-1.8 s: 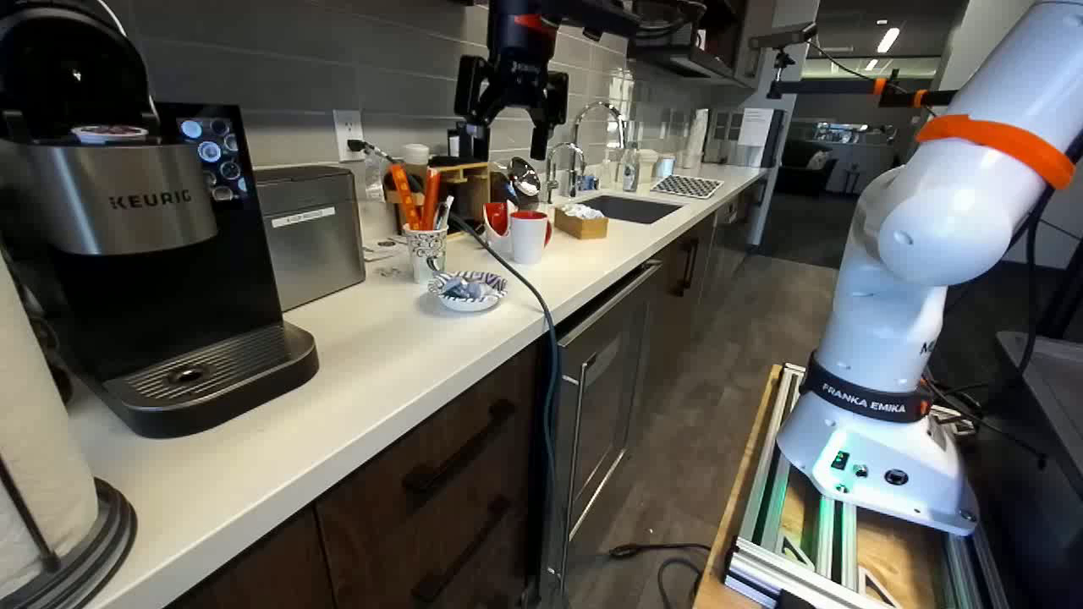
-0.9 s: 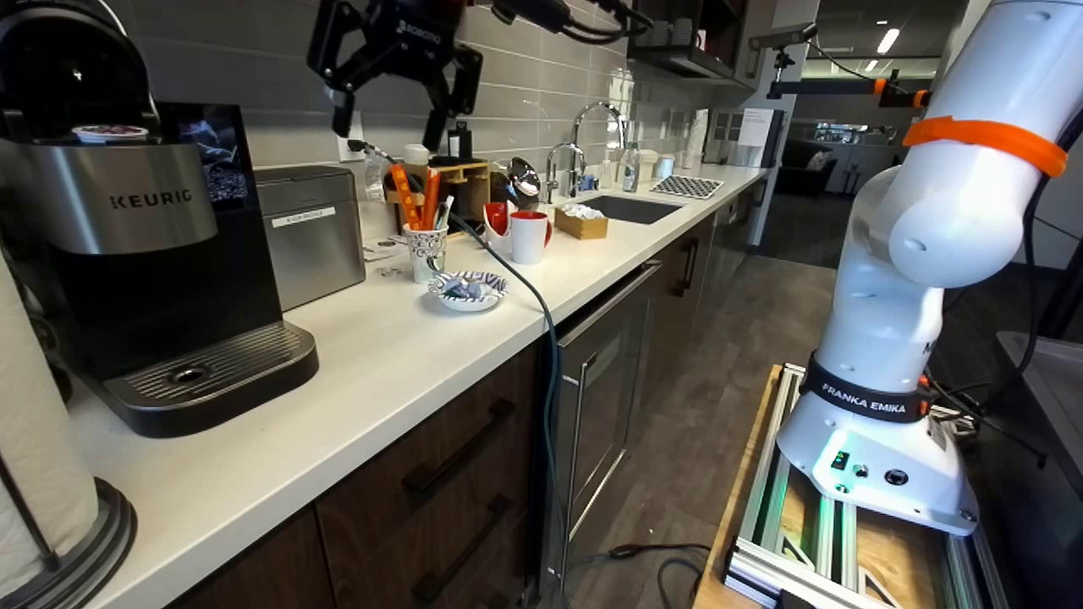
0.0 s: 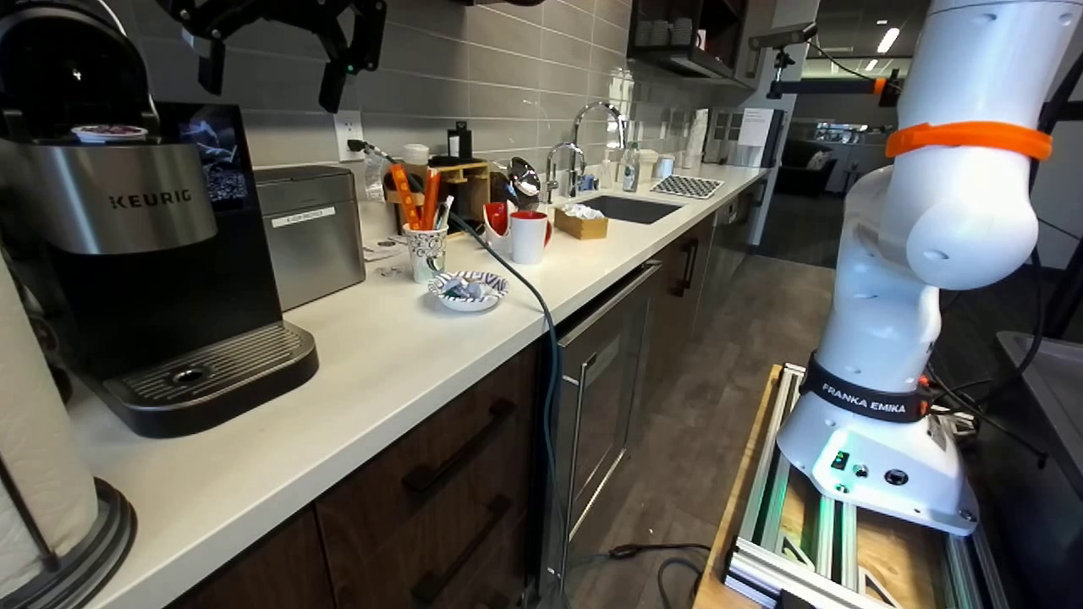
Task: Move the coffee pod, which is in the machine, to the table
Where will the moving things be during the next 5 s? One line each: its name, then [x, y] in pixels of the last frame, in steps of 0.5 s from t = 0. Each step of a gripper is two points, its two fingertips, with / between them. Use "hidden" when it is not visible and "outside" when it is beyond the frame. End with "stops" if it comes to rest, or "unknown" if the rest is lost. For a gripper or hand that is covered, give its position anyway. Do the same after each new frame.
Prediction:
gripper: [325, 107]/[219, 90] [230, 88]/[101, 73] [170, 100]/[39, 102] [126, 91]/outside [169, 92]/[48, 94] [171, 99]/[50, 101] [175, 95]/[54, 91] [177, 100]/[56, 96] [177, 117]/[57, 117] [175, 126]/[56, 127] [156, 136]/[78, 138]

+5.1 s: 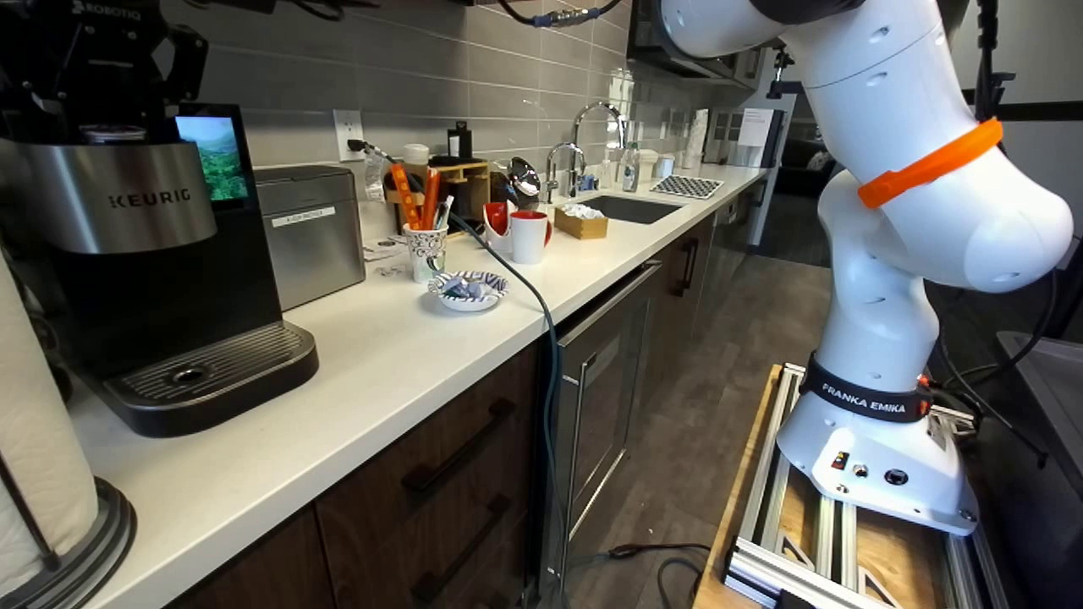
white coffee pod: [113, 154] [112, 151] [93, 103] [119, 32] [264, 78] [342, 157] [366, 187] [380, 222] [392, 263] [391, 281] [383, 296]
gripper: [155, 136]/[79, 137] [149, 131]/[80, 131] [130, 84]/[55, 78] [161, 5]/outside [294, 61]/[242, 59] [365, 146]/[327, 146] [377, 160]/[341, 160] [404, 214]/[372, 215] [410, 261]/[380, 261] [407, 273]/[376, 274] [398, 288]/[367, 291]

